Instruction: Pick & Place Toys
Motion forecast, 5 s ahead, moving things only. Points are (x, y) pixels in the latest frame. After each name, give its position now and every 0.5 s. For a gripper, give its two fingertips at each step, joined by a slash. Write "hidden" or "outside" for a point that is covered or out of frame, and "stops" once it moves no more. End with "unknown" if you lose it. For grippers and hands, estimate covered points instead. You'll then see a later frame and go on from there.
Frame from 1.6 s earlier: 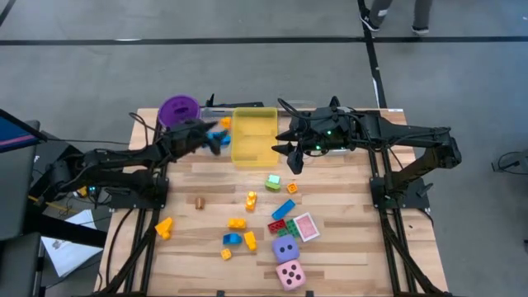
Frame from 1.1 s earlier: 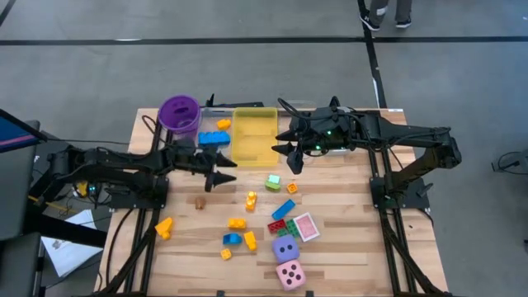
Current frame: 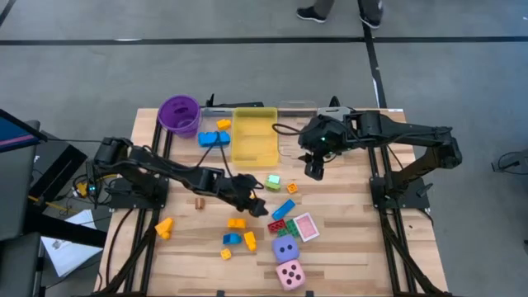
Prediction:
yellow stepped block: (251, 200) (251, 200) (251, 200) (250, 200) (249, 200) (249, 201) (249, 201) (248, 201) (251, 202) (257, 203) (243, 151)
robot's left gripper: (258, 208)/(268, 213) (239, 205)/(251, 209) (239, 197)/(251, 200) (244, 196)/(257, 201) (243, 194)/(255, 200) (243, 191)/(256, 197) (246, 188)/(259, 194) (243, 199)/(256, 205) (244, 200)/(254, 205) (263, 202)/(267, 204) (245, 146)/(251, 147)

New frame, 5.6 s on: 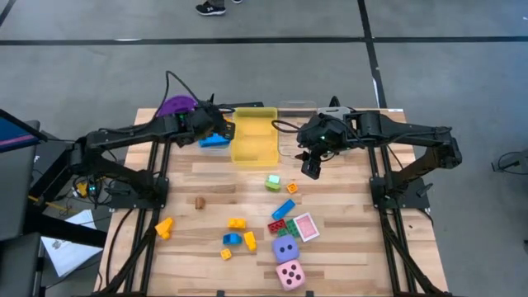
yellow stepped block: (224, 126) (220, 127) (216, 127) stops
blue curved block: (232, 239) (232, 239) (232, 239) (232, 239) (231, 239) (231, 239) (225, 237) (218, 234) stops
large yellow block: (250, 240) (250, 240) (250, 240) (250, 240) (253, 241) (255, 241) (258, 239) stops
yellow rectangular block: (237, 224) (237, 224) (237, 224) (237, 224) hidden hidden hidden (180, 215) (176, 213) stops
robot's left gripper: (216, 119)/(226, 121) (226, 134)/(237, 139) (238, 192)/(239, 206) (238, 217)/(236, 235) (248, 221)/(248, 239) (248, 222)/(250, 239) (242, 220)/(244, 237) (237, 213)/(241, 230) (225, 220)/(227, 236) (220, 226)/(221, 243) (213, 227)/(215, 242)
robot's right gripper: (295, 157)/(298, 147) (295, 164)/(298, 154) (288, 187)/(288, 176) (287, 188)/(288, 177) (288, 193)/(289, 183) (290, 198)/(290, 186) stops

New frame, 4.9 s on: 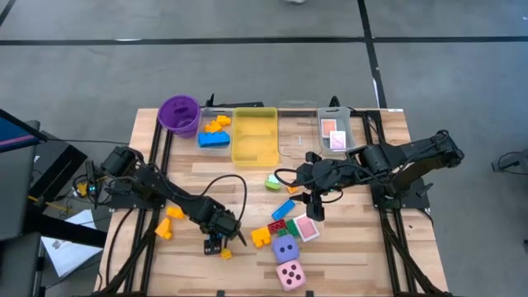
blue curved block: (217, 237) hidden (239, 235) (230, 153) (226, 130) (223, 121) (223, 119) (224, 122) stops
robot's left gripper: (213, 226)/(214, 242) (226, 236)/(227, 245) (242, 229)/(242, 237) (235, 145)/(240, 150) (215, 109)/(222, 113) (210, 103)/(220, 108) (238, 142)/(245, 150) (253, 205)/(256, 217) (252, 240)/(254, 256) (253, 227)/(257, 248) (254, 223)/(259, 245)

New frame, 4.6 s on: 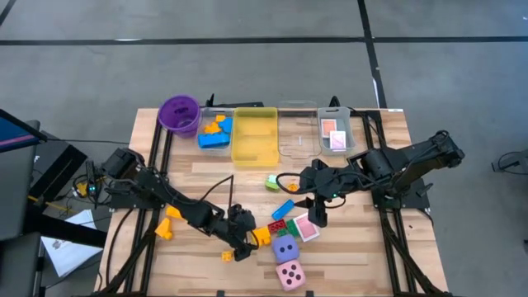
large yellow block: (261, 237) (261, 237) (261, 237) (256, 223) (248, 200) (241, 177) (234, 156) (227, 137) (223, 126) stops
robot's left gripper: (253, 226)/(257, 247) (255, 224)/(260, 246) (257, 231)/(262, 251) (258, 230)/(263, 249) (260, 237)/(265, 249) (252, 198)/(258, 212) (205, 120)/(218, 126) (198, 108)/(214, 113) (229, 156)/(236, 164) (210, 202)/(212, 215) (196, 192)/(198, 207)

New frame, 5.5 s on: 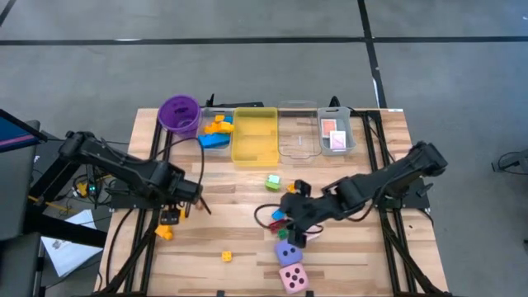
yellow rectangular block: (176, 213) (176, 214) (177, 216) (179, 219) (200, 221) (226, 195) (227, 156) (217, 122) (218, 136) (220, 141) (220, 141)
robot's left gripper: (176, 200)/(174, 216) (176, 207)/(173, 221) (176, 205)/(176, 219) (188, 217)/(188, 223) (209, 225)/(208, 230) (235, 190)/(237, 195) (235, 140)/(239, 145) (217, 114)/(224, 117) (221, 116)/(235, 123) (248, 172)/(250, 184) (266, 194)/(273, 213)
robot's right gripper: (278, 222)/(280, 212) (276, 226)/(278, 216) (276, 225)/(278, 214) (276, 226)/(278, 215) (276, 226)/(278, 215) (276, 226)/(278, 215) (277, 227)/(278, 217) (277, 227)/(279, 217) (279, 232)/(281, 220) (327, 203)/(329, 191) (342, 206)/(345, 196)

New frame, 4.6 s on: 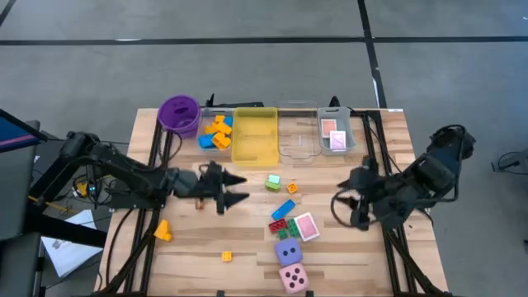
lime green block: (272, 186) (272, 186) (272, 186) (272, 186) (272, 186) (271, 193) (269, 202) hidden (277, 175) (275, 152) (270, 137)
small mint brick: (274, 179) (274, 179) (274, 179) (274, 179) (274, 179) hidden hidden hidden (272, 196) stops
robot's left gripper: (247, 180)/(250, 194) (272, 195)/(277, 217) (272, 179)/(273, 198) (270, 170)/(269, 189) (274, 178)/(271, 195) (275, 185)/(271, 202) (274, 199)/(270, 210) (272, 201)/(271, 205) (281, 182)/(280, 187) (276, 143)/(277, 148) (266, 116)/(269, 120)
robot's right gripper: (335, 198)/(338, 187) (342, 210)/(345, 199) (335, 222)/(338, 211) (316, 203)/(321, 193) (311, 196)/(317, 187) stops

